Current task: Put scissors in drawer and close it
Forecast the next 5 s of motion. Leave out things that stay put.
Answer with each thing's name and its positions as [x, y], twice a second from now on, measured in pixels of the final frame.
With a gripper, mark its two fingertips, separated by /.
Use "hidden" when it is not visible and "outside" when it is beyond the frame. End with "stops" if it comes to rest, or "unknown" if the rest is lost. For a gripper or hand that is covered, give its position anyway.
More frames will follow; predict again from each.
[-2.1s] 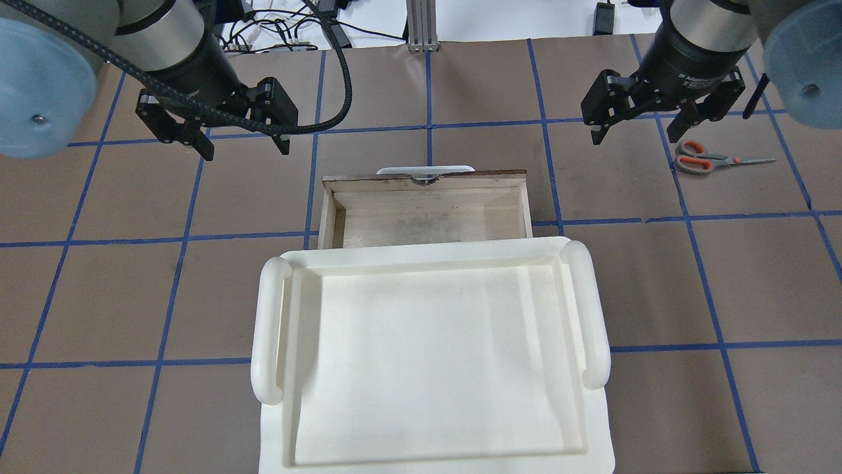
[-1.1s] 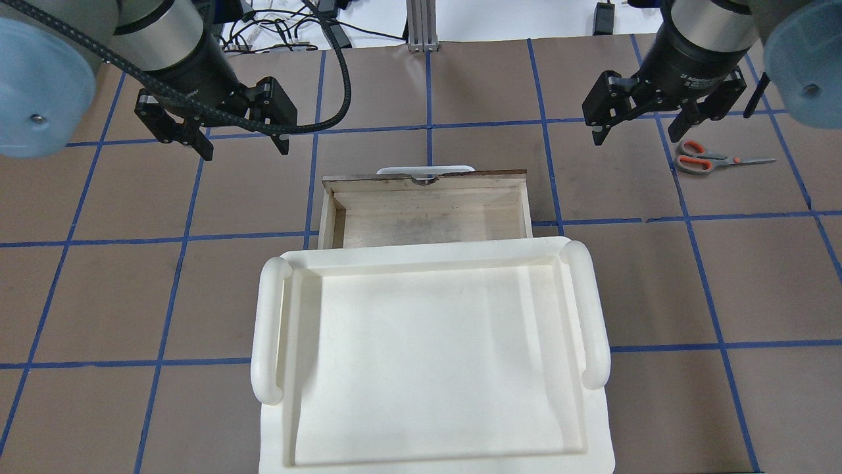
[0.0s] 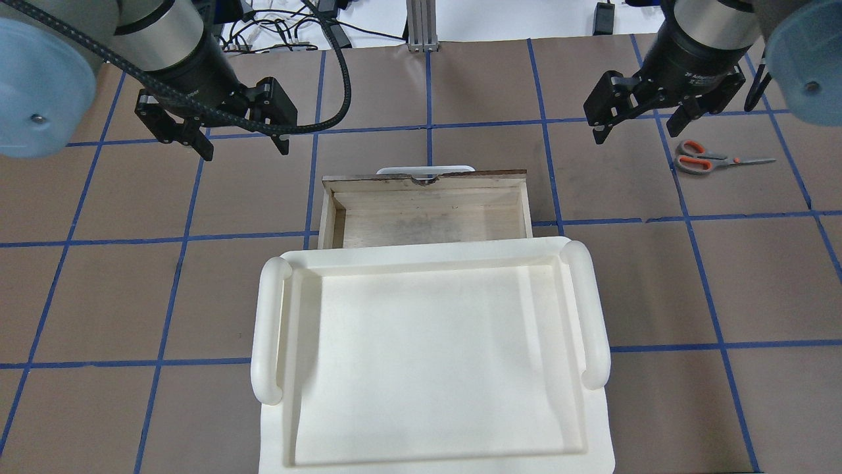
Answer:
robot's right gripper: [600, 137]/[667, 131] [616, 134]/[680, 121] [675, 135]/[726, 110] [729, 142]/[755, 106] [744, 151]/[748, 110] [751, 161]/[738, 121] [745, 163]/[728, 125] [738, 165]/[721, 129] [733, 171]/[715, 136] [735, 175]/[717, 140] [736, 178]/[718, 144]

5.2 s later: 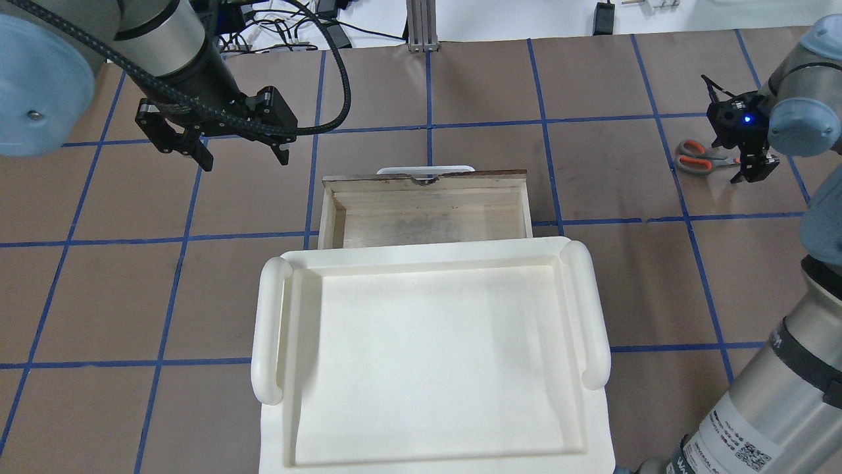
orange and grey scissors: [718, 159] [720, 161] [725, 160] [732, 144] [713, 127] [656, 122] [592, 129] [502, 175] [433, 213] [421, 227] [418, 236]
robot's right gripper: [734, 179]/[717, 146] [735, 175]/[721, 151] [734, 167]/[728, 156] [746, 149]/[741, 138] [737, 129]/[732, 117] [667, 122]/[661, 109] [561, 145]/[556, 131] [479, 189]/[475, 175] [450, 225]/[447, 211] [436, 240]/[434, 226] [431, 244]/[430, 208]

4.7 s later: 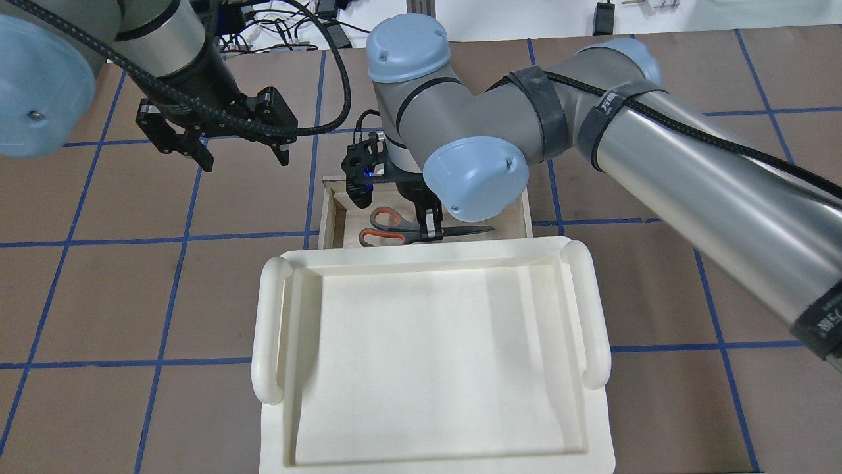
orange and grey scissors: [418, 230] [418, 239] [418, 240] [418, 240] [418, 240] [418, 240] [418, 241] [416, 249] hidden hidden hidden
wooden drawer with white handle: [426, 229] [426, 229] [426, 229] [426, 229] [426, 229] [426, 229] [426, 231] [424, 241] [424, 268] [425, 299] hidden
robot's left gripper: [213, 165]/[282, 159] [212, 165]/[282, 159] [216, 164]/[285, 158] [266, 130]/[327, 120] [349, 112]/[402, 104] [390, 136]/[437, 132] [400, 171]/[448, 169] [397, 186]/[447, 185] [392, 211]/[442, 212] [394, 246]/[448, 246] [393, 261]/[448, 260]
robot's right gripper: [434, 242]/[432, 227] [429, 240]/[433, 191] [457, 182]/[496, 141] [526, 137]/[590, 125] [599, 134]/[673, 130] [615, 132]/[692, 129] [617, 128]/[693, 126] [616, 124]/[692, 122] [620, 133]/[697, 133] [627, 148]/[708, 147] [613, 149]/[693, 150]

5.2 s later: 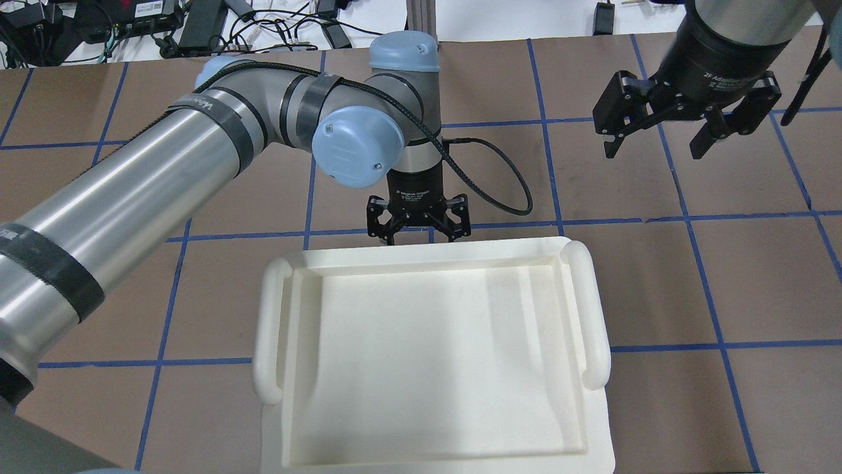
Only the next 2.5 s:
robot's left gripper: [391, 244]/[445, 244] [345, 169]/[403, 169] [286, 133]/[351, 131] [262, 138]/[326, 133] [260, 143]/[323, 139] [227, 146]/[294, 143]

